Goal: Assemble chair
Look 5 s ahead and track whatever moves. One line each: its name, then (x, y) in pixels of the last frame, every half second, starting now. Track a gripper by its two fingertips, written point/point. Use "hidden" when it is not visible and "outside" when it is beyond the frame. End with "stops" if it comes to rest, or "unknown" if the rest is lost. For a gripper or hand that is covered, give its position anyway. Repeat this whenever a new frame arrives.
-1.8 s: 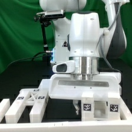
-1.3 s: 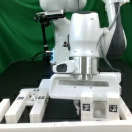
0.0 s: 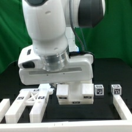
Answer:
white chair seat: (75, 91) (75, 91) (75, 91) (74, 93) (73, 94) (73, 95) stops
gripper: (59, 90)/(60, 90) (61, 89)/(62, 89) (59, 90)/(60, 90) (57, 93)/(58, 93) (54, 94)/(61, 94) (48, 95)/(67, 95) (47, 97)/(67, 97) (42, 93)/(63, 93) (26, 95)/(48, 93) (25, 98)/(47, 97) (25, 103)/(46, 100)

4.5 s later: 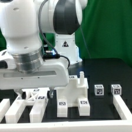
white chair backrest: (29, 104) (29, 104) (29, 104) (29, 104) (29, 104) (26, 97) (28, 83) (47, 62) (54, 62) (68, 63) (71, 66)
gripper: (25, 98)/(47, 97) (25, 103)/(46, 100) (27, 108)/(48, 106) (28, 112)/(49, 111) (33, 112)/(43, 111) (33, 111)/(42, 110) (29, 92)/(39, 91) (57, 67)/(67, 66) (61, 67)/(70, 67) (76, 68)/(85, 68) (77, 71)/(87, 70)

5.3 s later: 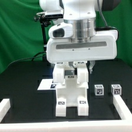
white chair seat: (72, 95) (68, 95) (65, 95) (62, 96) stops
white chair backrest: (70, 68) (68, 73) (64, 79) (62, 80) stops
gripper: (77, 73)/(87, 73) (74, 76)/(84, 75) (71, 84)/(80, 84) (68, 86)/(78, 85) (63, 86)/(83, 86) (62, 87)/(83, 86) (64, 76)/(86, 75) (83, 63)/(104, 62) (89, 62)/(111, 60) (100, 67)/(120, 65) (100, 72)/(120, 70)

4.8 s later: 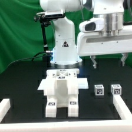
white cube nut: (116, 90) (116, 90) (116, 90) (116, 90) (112, 83) (105, 73) (99, 63) (92, 60) (85, 60) (77, 64) (74, 67)
gripper: (99, 68)/(119, 66) (110, 77)/(129, 76) (110, 78)/(129, 76) (110, 88)/(128, 88) (114, 89)/(124, 89) (115, 89)/(122, 89) (100, 68)/(108, 67) (93, 58)/(101, 57) (82, 58)/(90, 57) (71, 64)/(79, 63) (68, 68)/(76, 67)

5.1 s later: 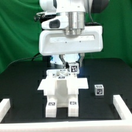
white chair backrest: (62, 81) (62, 81) (62, 81) (62, 81) (62, 81) (62, 81) (62, 81) (62, 81) (62, 81) (63, 80) (65, 80)
white cube nut: (74, 68) (73, 69) (73, 70) (73, 70) stops
gripper: (68, 68)/(76, 67) (67, 69)/(76, 68) (67, 70)/(75, 69) (63, 70)/(79, 69) (61, 70)/(81, 69) (62, 72)/(81, 70) (67, 71)/(76, 70) (67, 71)/(76, 70) (67, 71)/(76, 71) (68, 71)/(77, 71) (68, 71)/(77, 71)

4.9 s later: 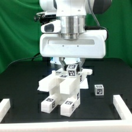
white chair backrest: (65, 80) (65, 80) (65, 80) (65, 79) (68, 79) (70, 78) (68, 79) (67, 79) stops
white cube nut: (72, 71) (72, 71) (72, 71) (72, 71) (74, 70) (74, 70) (72, 70) (70, 71) stops
gripper: (68, 71)/(77, 71) (62, 67)/(83, 66) (63, 68)/(82, 65) (65, 69)/(79, 63) (67, 73)/(79, 68) (69, 71)/(77, 69) (68, 71)/(77, 70) (66, 71)/(75, 71) (63, 71)/(78, 71) (62, 72)/(80, 69) (64, 72)/(77, 68)

